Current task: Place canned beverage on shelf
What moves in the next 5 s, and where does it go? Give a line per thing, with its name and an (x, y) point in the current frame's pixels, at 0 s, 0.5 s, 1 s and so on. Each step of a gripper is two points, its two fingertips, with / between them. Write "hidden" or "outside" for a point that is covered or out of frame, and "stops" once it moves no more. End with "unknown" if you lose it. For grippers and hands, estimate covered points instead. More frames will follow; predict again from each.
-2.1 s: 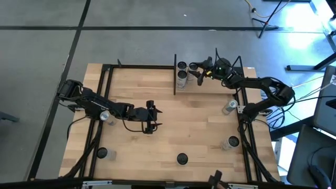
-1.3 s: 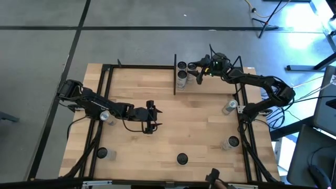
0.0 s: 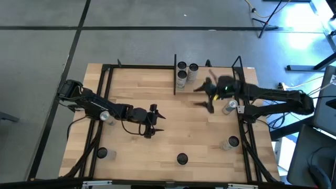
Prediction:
robot's left gripper: (165, 120)/(164, 130) (169, 121)/(166, 131) (171, 124)/(168, 134) (169, 120)/(168, 130) (150, 114)/(150, 124) (150, 112)/(150, 123) (151, 112)/(151, 124) (127, 124)/(129, 136) (108, 137)/(111, 150) (103, 142)/(104, 156) (103, 143)/(105, 157)
robot's right gripper: (193, 105)/(193, 93) (196, 135)/(193, 123) (193, 147)/(190, 135) (191, 144)/(188, 131) (190, 140)/(188, 128) (189, 139)/(187, 126) (186, 136)/(185, 123) (182, 136)/(181, 122) (172, 141)/(171, 126) stops

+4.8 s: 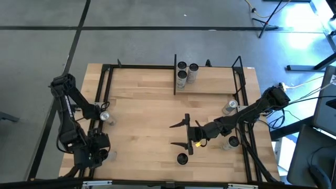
white can with black top: (107, 154) (107, 154) (107, 154) (107, 153) hidden hidden hidden hidden hidden hidden (159, 128)
robot's left gripper: (103, 144)/(104, 158) (103, 142)/(104, 155) (104, 146)/(104, 160) (106, 144)/(107, 157) (118, 139)/(118, 147) (138, 123)/(137, 130) (155, 127)/(151, 134) (161, 125)/(155, 133) (160, 119)/(153, 128) (145, 116)/(145, 126) (151, 121)/(152, 132)
robot's right gripper: (170, 142)/(169, 128) (170, 142)/(169, 128) (170, 143)/(169, 128) (170, 142)/(169, 128) (178, 148)/(177, 133) (179, 147)/(179, 133) (180, 150)/(179, 136) (181, 149)/(180, 136) (177, 138)/(176, 125) (169, 132)/(168, 119) (166, 123)/(168, 111)

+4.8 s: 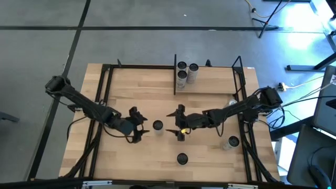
white can with black top: (159, 128) (159, 128) (159, 128) (159, 127) (161, 125) (171, 115) (181, 106) (190, 95) (196, 85) (194, 83) (193, 83)
robot's right gripper: (166, 130)/(167, 117) (164, 122)/(166, 110) (165, 129)/(166, 117) (162, 134)/(162, 121) (157, 130)/(159, 118) (156, 127)/(157, 119) (171, 111)/(174, 103) (192, 92)/(196, 85) (195, 83)/(199, 77) (191, 81)/(195, 75) (189, 80)/(193, 75)

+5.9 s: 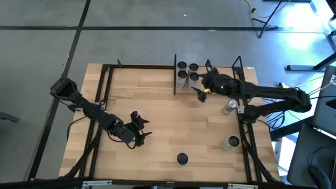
silver-topped can with teal label: (229, 107) hidden hidden hidden hidden hidden hidden hidden hidden (231, 76) (231, 77)
robot's right gripper: (192, 87)/(197, 76) (216, 111)/(222, 101) (225, 107)/(234, 98) (229, 106)/(239, 98) (227, 109)/(235, 101) (228, 109)/(233, 103) (223, 100)/(228, 95) (229, 85)/(235, 81) (229, 77)/(235, 73) stops

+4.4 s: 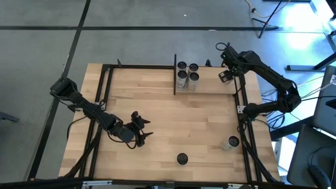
robot's left gripper: (151, 123)/(153, 133) (151, 123)/(153, 133) (151, 123)/(153, 133) (151, 123)/(153, 133) (151, 125)/(153, 135) (145, 118)/(147, 129) (137, 112)/(139, 124) (130, 112)/(134, 124) (114, 107)/(120, 119) (106, 110)/(112, 121) (106, 110)/(111, 121)
robot's right gripper: (229, 76)/(235, 73) (229, 77)/(235, 74) (228, 78)/(237, 74) (228, 75)/(238, 70) (212, 76)/(219, 70) (192, 108)/(196, 97) (187, 127)/(188, 115) (185, 128)/(186, 116) stops

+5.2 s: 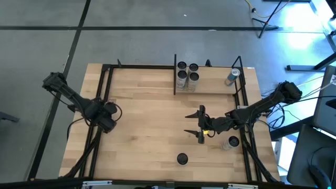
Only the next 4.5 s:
white can with silver top: hidden hidden hidden (141, 123) (157, 124) (160, 127) stops
robot's left gripper: (104, 109)/(109, 121) (103, 110)/(107, 120) (109, 112)/(113, 118) (135, 115)/(137, 122) (156, 117)/(158, 124) (159, 119)/(162, 128) (160, 120)/(162, 128) (158, 118)/(159, 127) (144, 112)/(146, 122) (148, 113)/(152, 122)
robot's right gripper: (184, 130)/(185, 118) (184, 129)/(185, 117) (184, 129)/(185, 118) (184, 130)/(186, 118) (185, 130)/(186, 118) (184, 130)/(186, 119) (184, 130)/(186, 119) (184, 130)/(186, 119) (181, 132)/(182, 121) (169, 129)/(171, 118)

